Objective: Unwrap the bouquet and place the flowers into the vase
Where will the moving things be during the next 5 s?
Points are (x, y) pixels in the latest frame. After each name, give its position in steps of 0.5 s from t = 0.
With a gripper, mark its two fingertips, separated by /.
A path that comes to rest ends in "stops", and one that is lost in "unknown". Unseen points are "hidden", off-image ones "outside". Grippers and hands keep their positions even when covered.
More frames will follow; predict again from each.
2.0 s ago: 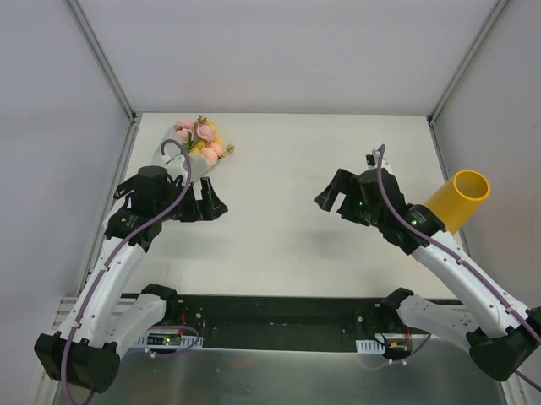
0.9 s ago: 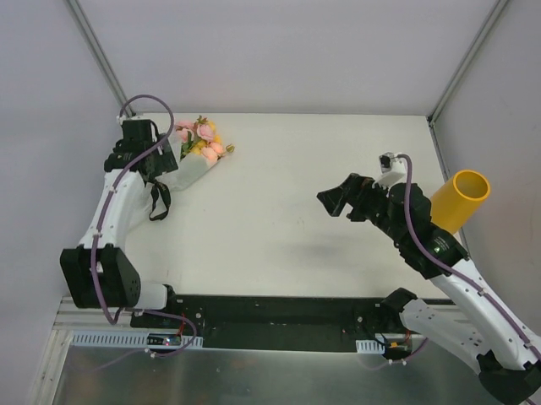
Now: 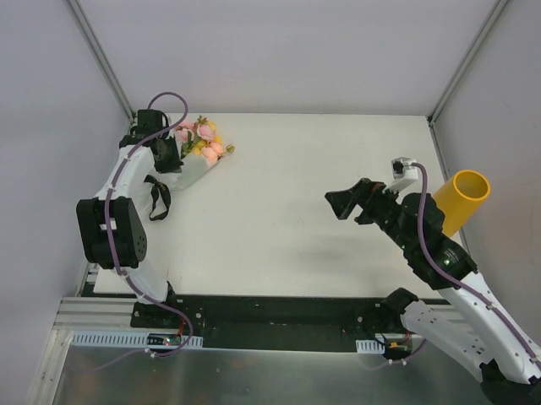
pink and yellow flowers: (201, 142) (201, 142) (201, 142) (214, 138) (213, 145) stops
white wrapping paper: (167, 181) (167, 181) (167, 181) (214, 195) (227, 202) (227, 202) (227, 202) (231, 201) (235, 199) stops
black ribbon: (155, 194) (155, 194) (155, 194) (202, 199) (221, 210) (221, 210) (221, 210) (225, 210) (230, 209) stops
robot's left gripper: (179, 170)/(180, 169) (154, 169)/(173, 166) (168, 174)/(169, 174) (211, 176)/(213, 176) (220, 180)/(235, 177) (194, 200)/(210, 191) (217, 230)/(233, 219) (209, 228)/(224, 218) (196, 224)/(209, 215) (189, 225)/(199, 213) (190, 235)/(199, 222)
robot's right gripper: (328, 194)/(352, 194) (329, 196)/(353, 197) (329, 197)/(353, 197) (329, 198)/(353, 199) (315, 197)/(337, 202) (273, 188)/(289, 190) (254, 202)/(268, 204) (261, 218)/(264, 219) (273, 207)/(278, 208) (241, 197)/(249, 202) (224, 209)/(232, 214)

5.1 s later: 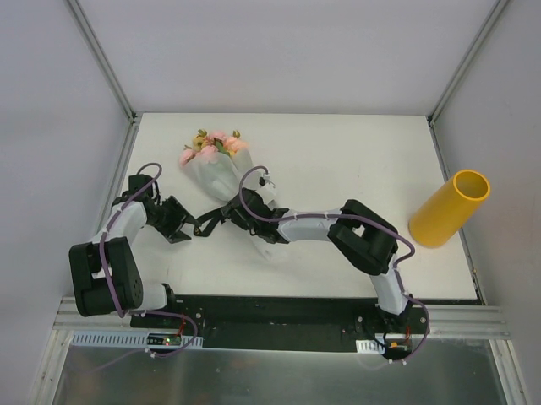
pink and yellow flowers: (216, 147) (215, 147) (215, 150) (218, 157) (218, 157) (218, 158) (218, 159) (218, 159) (219, 161) stops
white wrapping paper: (236, 199) (236, 198) (233, 203) (230, 213) (230, 213) (230, 215) (231, 219) (231, 219) (237, 218) (248, 217) (248, 217)
black ribbon: (231, 209) (230, 210) (228, 215) (225, 223) (227, 223) (230, 223) (235, 221) (243, 212) (256, 206) (266, 205) (261, 215)
robot's left gripper: (190, 236)/(199, 224) (191, 238)/(200, 226) (197, 228)/(206, 214) (204, 236)/(213, 219) (216, 233)/(225, 217) (224, 229)/(229, 220) (223, 228)/(224, 227) (222, 230)/(222, 229) (220, 231)/(221, 231) (220, 231)/(221, 230) (233, 230)/(244, 219)
robot's right gripper: (224, 209)/(232, 214) (225, 211)/(225, 211) (223, 204)/(223, 204) (217, 204)/(217, 204) (215, 204)/(215, 204) (215, 204)/(215, 204) (229, 193)/(229, 193) (273, 168)/(273, 168) (315, 157)/(315, 157) (333, 147)/(333, 147) (293, 169)/(293, 169)

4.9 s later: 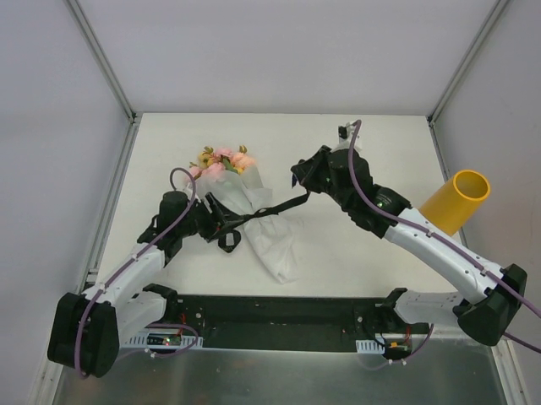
pink and yellow flowers: (221, 164) (221, 164) (221, 164) (220, 164) (217, 166) (256, 164) (226, 167) stops
white wrapping paper: (248, 217) (248, 217) (246, 217) (243, 218) (238, 223) (248, 226) (238, 230) stops
black ribbon: (260, 215) (265, 215) (264, 217) (264, 216) (269, 208) (275, 211) (275, 227) (276, 225) stops
robot's left gripper: (230, 227)/(241, 217) (245, 239)/(259, 228) (248, 242)/(262, 231) (252, 240)/(253, 240) (243, 244)/(244, 244) (241, 245)/(242, 245) stops
robot's right gripper: (295, 168)/(295, 168) (288, 169)/(288, 169) (289, 167)/(289, 167) (306, 156)/(306, 156) (341, 146)/(341, 146) (348, 132)/(348, 132) (301, 174)/(317, 179) (273, 204)/(282, 204) (256, 218)/(261, 216) (252, 218)/(259, 216) (255, 216)/(255, 216)

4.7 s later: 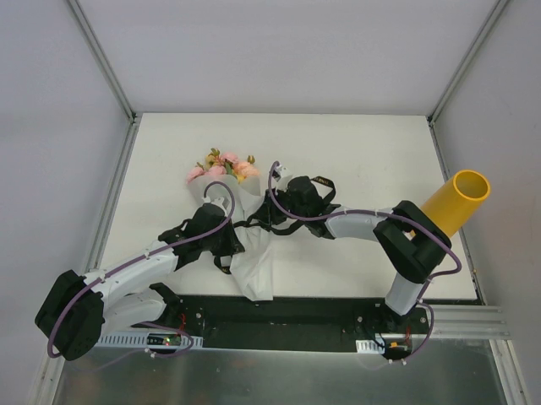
pink and yellow flowers: (223, 167) (223, 167) (223, 168) (221, 167) (217, 166) (213, 167) (206, 169) (199, 171) stops
black ribbon: (277, 223) (278, 220) (280, 211) (286, 208) (293, 210) (294, 204) (293, 204) stops
robot's left gripper: (242, 248)/(243, 248) (238, 251)/(239, 250) (233, 252)/(234, 251) (232, 251)/(233, 251) (232, 249)/(234, 249) (234, 247)/(235, 247) (234, 247)/(235, 247) (231, 247)/(232, 246) (232, 240)/(233, 240) (235, 246)/(236, 246) (228, 247)/(240, 243)
robot's right gripper: (254, 216)/(256, 215) (257, 208)/(257, 208) (284, 175)/(284, 175) (336, 142)/(337, 142) (279, 178)/(294, 176) (241, 226)/(250, 212) (238, 230)/(242, 219) (232, 221)/(234, 217) (239, 207)/(241, 204) (256, 209)/(261, 207) (245, 214)/(254, 205)

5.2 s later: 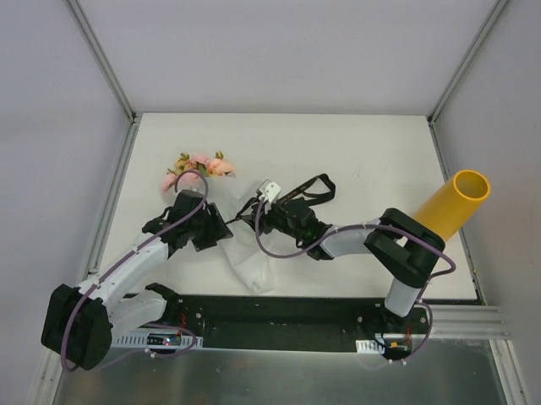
pink and yellow flowers: (198, 170) (198, 170) (198, 170) (198, 170) (195, 168) (192, 166) (187, 166) (188, 167) stops
robot's left gripper: (216, 242)/(232, 234) (200, 230)/(217, 218) (190, 227)/(206, 213) (196, 226)/(211, 214) (198, 228)/(211, 217) (204, 224)/(208, 220) (206, 221)/(207, 220) (206, 225)/(207, 224) (204, 224)/(207, 221) (194, 229)/(206, 217) (196, 229)/(207, 219)
robot's right gripper: (242, 217)/(251, 207) (232, 204)/(244, 208) (233, 209)/(242, 219) (232, 216)/(239, 225) (231, 215)/(234, 221) (227, 212)/(230, 216) (225, 208)/(225, 208) (218, 208)/(220, 209) (220, 207)/(225, 209) (228, 210)/(235, 214) (228, 209)/(236, 214)

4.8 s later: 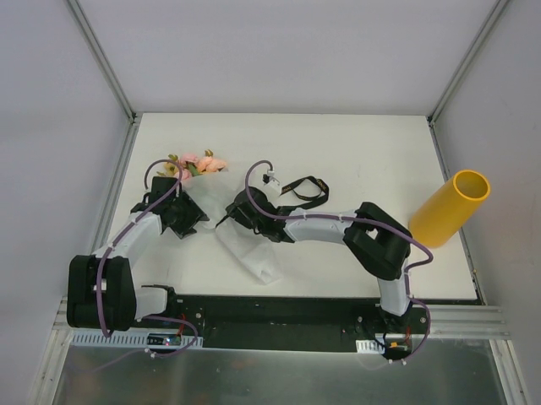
robot's right gripper: (228, 208)/(236, 213) (232, 211)/(239, 216) (237, 209)/(247, 215) (236, 211)/(243, 215) (239, 208)/(239, 208) (247, 206)/(247, 206) (259, 198)/(261, 199) (238, 202)/(247, 205) (238, 210)/(249, 218) (242, 213)/(244, 215) (254, 191)/(254, 191)

